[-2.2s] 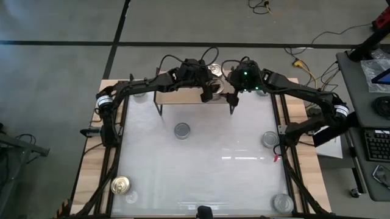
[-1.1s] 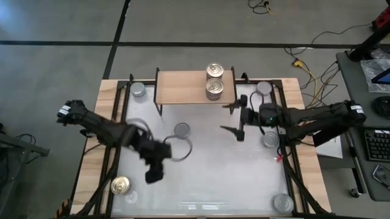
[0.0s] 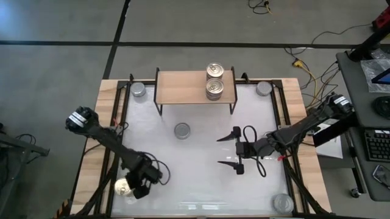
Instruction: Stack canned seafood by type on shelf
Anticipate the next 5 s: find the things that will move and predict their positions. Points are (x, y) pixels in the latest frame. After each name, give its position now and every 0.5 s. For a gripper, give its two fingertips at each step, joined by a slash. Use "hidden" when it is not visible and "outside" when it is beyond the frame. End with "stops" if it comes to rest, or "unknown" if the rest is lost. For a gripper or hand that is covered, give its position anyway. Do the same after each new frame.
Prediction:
gold-lidded can: (124, 187) hidden hidden hidden hidden hidden hidden (177, 170) (181, 168) stops
robot's left gripper: (132, 188)/(132, 188) (146, 187)/(146, 187) (142, 199)/(142, 199) (138, 201)/(139, 206) (140, 204)/outside (140, 199)/(135, 215) (137, 192)/(134, 204) (162, 179)/(161, 186) (182, 163)/(181, 169) (180, 165)/(179, 176) (165, 161)/(169, 173)
robot's right gripper: (217, 160)/(216, 141) (216, 160)/(215, 141) (217, 160)/(216, 141) (217, 160)/(216, 142) (218, 160)/(216, 142) (218, 160)/(217, 142) (218, 160)/(217, 142) (217, 157)/(217, 139) (217, 163)/(215, 144) (210, 173)/(206, 156) (198, 162)/(196, 146)

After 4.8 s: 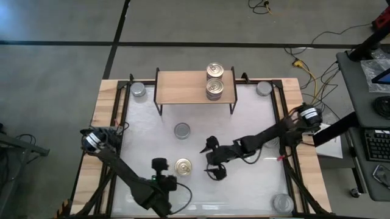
gold-lidded can: (183, 167) (183, 167) (185, 167) (185, 167) (185, 167) (184, 166) (184, 165) (186, 163) (188, 163) (194, 157) (207, 116)
robot's left gripper: (169, 165)/(169, 178) (169, 160)/(174, 171) (170, 147)/(176, 157) (166, 154)/(172, 164) (167, 154)/(173, 165) (173, 163)/(177, 174) (179, 159)/(182, 171) (182, 156)/(186, 168) (177, 157)/(180, 169) (169, 152)/(173, 163) (179, 155)/(181, 167)
robot's right gripper: (204, 169)/(200, 152) (192, 158)/(193, 142) (195, 167)/(195, 151) (194, 172)/(192, 156) (197, 173)/(194, 158) (191, 173)/(187, 158) (184, 175)/(181, 160) (182, 174)/(179, 159) (183, 174)/(180, 160) (189, 172)/(185, 157) (201, 118)/(202, 102)

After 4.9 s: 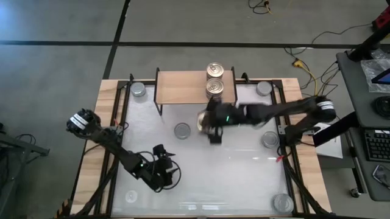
gold-lidded can: (206, 122) (212, 94) (216, 79) (215, 81) stops
robot's left gripper: (176, 155)/(179, 167) (185, 128)/(187, 141) (190, 81)/(193, 95) (205, 75)/(206, 90) (212, 64)/(215, 77) (215, 72)/(216, 74) (219, 77)/(219, 77) (217, 78)/(217, 78) (219, 78)/(219, 78) (222, 82)/(222, 82) (219, 83)/(219, 83)
robot's right gripper: (198, 131)/(198, 115) (207, 89)/(209, 73) stops

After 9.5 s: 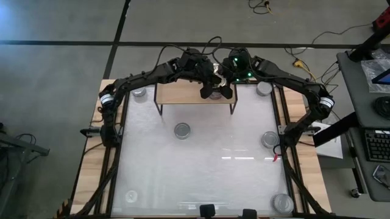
robot's left gripper: (219, 82)/(219, 82) (219, 83)/(219, 83) (218, 82)/(218, 82) (217, 83)/(217, 83) (216, 84)/(216, 84) (216, 84)/(216, 84) (216, 84)/(216, 84) (219, 81)/(219, 81) (225, 83)/(225, 83) (226, 87)/(226, 87) (225, 89)/(225, 89)
robot's right gripper: (212, 88)/(213, 74) (215, 92)/(216, 78) (213, 92)/(213, 78) (211, 94)/(210, 80) (212, 94)/(210, 80) (214, 92)/(213, 79) (216, 93)/(215, 79) (216, 93)/(215, 79) (215, 92)/(215, 78) (216, 92)/(215, 78) (219, 93)/(218, 80)

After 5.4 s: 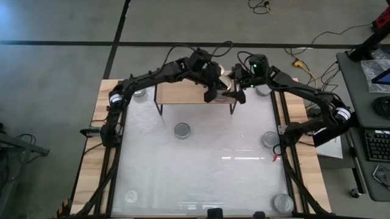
gold-lidded can: (224, 85) (223, 84) (222, 83) (221, 83) (219, 82) stops
plain grey can: (182, 131) (182, 131) (182, 131) (182, 131) (182, 131) (182, 131) (182, 131) (183, 132) (186, 140) (185, 151) (185, 151)
robot's left gripper: (224, 90)/(224, 90) (224, 89)/(224, 89) (224, 85)/(224, 85) (220, 81)/(220, 81) (203, 84)/(203, 84) (196, 104)/(196, 104) (181, 122)/(181, 122) (180, 122)/(180, 122) (182, 136)/(182, 136) (175, 152)/(175, 152) (171, 155)/(171, 155)
robot's right gripper: (222, 95)/(221, 81) (228, 97)/(228, 83) (229, 97)/(230, 83) (229, 93)/(231, 83) (225, 93)/(226, 86) (226, 92)/(228, 85) (229, 114)/(230, 102) (224, 153)/(225, 141) (215, 168)/(217, 158) (202, 162)/(203, 152) (197, 155)/(195, 141)

